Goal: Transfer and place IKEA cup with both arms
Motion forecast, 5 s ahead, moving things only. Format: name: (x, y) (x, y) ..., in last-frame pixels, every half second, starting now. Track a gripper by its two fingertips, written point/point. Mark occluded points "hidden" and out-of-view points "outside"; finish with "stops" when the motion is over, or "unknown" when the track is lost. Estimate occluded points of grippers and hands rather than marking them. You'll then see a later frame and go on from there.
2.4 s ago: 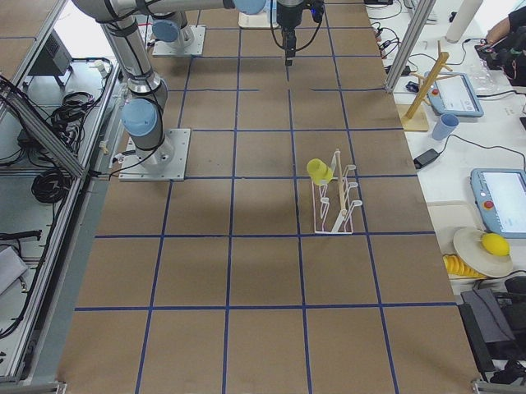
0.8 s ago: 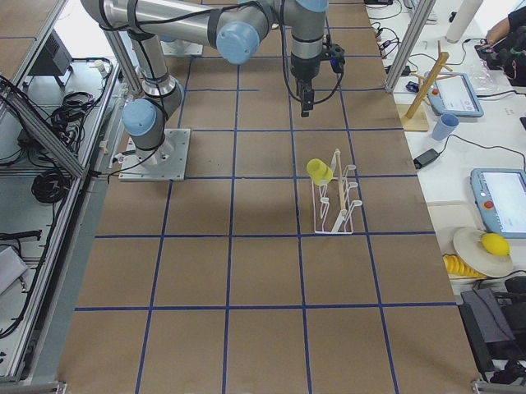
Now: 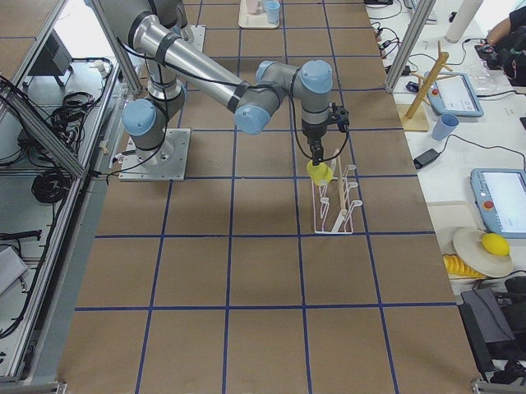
yellow cup: (320, 172) (320, 173) (321, 173) (321, 173) (321, 173) (322, 171) (323, 170) (323, 168) (320, 160) (313, 136) (307, 112)
robot's right gripper: (311, 144)/(316, 165) (308, 152)/(314, 172) (309, 156)/(314, 176) (309, 158)/(314, 178) (310, 159)/(314, 177) (310, 161)/(314, 176) (311, 162)/(315, 175) (311, 160)/(315, 173) (307, 151)/(311, 164) (300, 139)/(304, 152) (293, 112)/(297, 126)

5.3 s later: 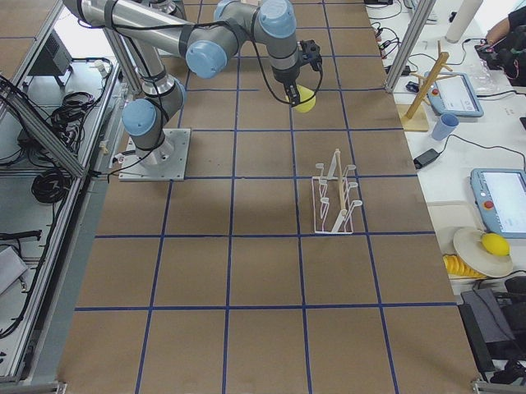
yellow cup: (303, 99) (290, 63) (277, 27) (263, 7) hidden hidden hidden hidden hidden hidden hidden
robot's right gripper: (289, 92)/(294, 107) (274, 51)/(280, 68) (259, 18)/(266, 36) outside/(253, 14) outside/(250, 7) outside/(261, 8) outside/(259, 8) outside/(257, 6) outside/(256, 6) outside/(257, 6) outside/(258, 8)

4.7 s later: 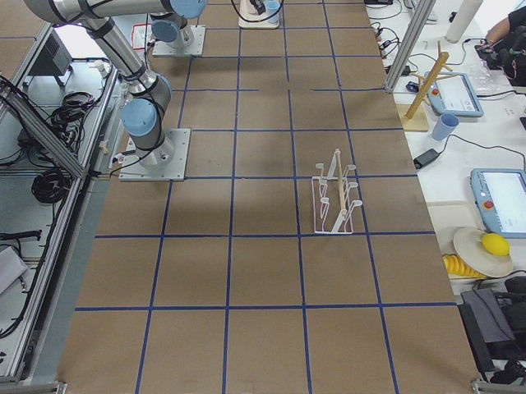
robot's left gripper: outside outside outside outside outside outside (252, 2)/(252, 3) (251, 10)/(251, 10) (251, 15)/(251, 15) (254, 13)/(252, 16) outside/(258, 3)
robot's right gripper: outside/(258, 7) outside/(258, 10) (249, 9)/(257, 34) (267, 49)/(268, 70) (293, 57)/(293, 75) stops

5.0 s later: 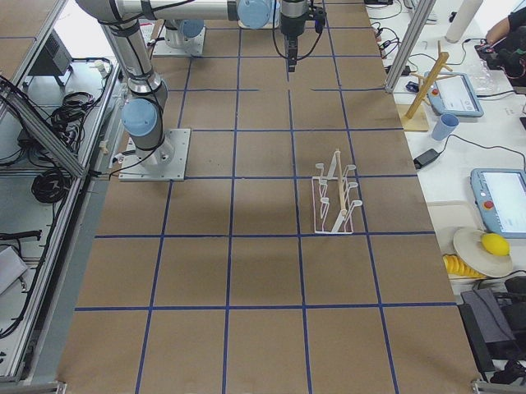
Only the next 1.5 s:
robot's left gripper: outside/(258, 3) outside outside outside

